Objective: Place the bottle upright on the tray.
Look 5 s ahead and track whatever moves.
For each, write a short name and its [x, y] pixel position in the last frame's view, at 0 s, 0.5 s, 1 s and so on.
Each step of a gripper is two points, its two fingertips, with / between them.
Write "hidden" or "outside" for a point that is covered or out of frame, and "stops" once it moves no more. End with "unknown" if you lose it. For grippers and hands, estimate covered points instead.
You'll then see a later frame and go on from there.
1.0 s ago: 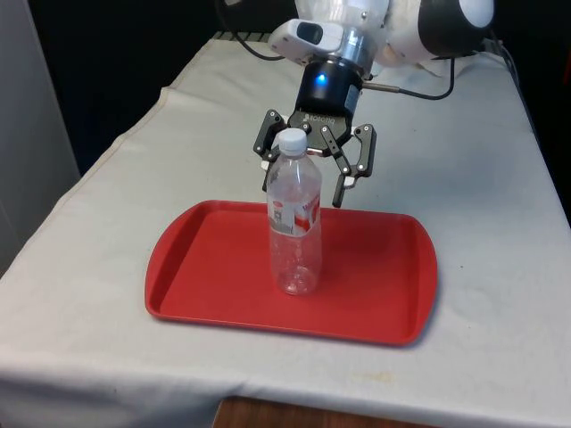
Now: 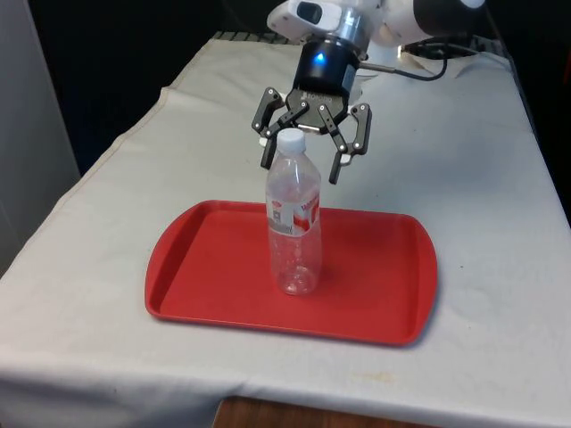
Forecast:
black two-finger gripper: [265, 167]/[333, 182] [267, 154]/[336, 170] [268, 144]/[339, 161] [267, 143]/[337, 162] [264, 142]/[334, 161] [260, 140]/[328, 161] [253, 137]/[322, 159] [253, 136]/[322, 156] [256, 134]/[327, 150] [260, 133]/[331, 145] [258, 137]/[328, 147]

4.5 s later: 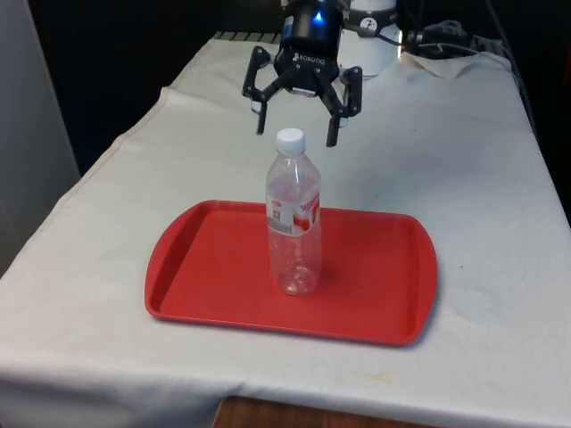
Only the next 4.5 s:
black two-finger gripper: [260, 133]/[331, 145] [258, 137]/[328, 147] [257, 142]/[326, 148] [250, 132]/[320, 137] [243, 123]/[315, 125] [236, 114]/[309, 114] [229, 108]/[301, 107] [224, 103]/[296, 100] [227, 100]/[299, 95] [232, 92]/[305, 86]

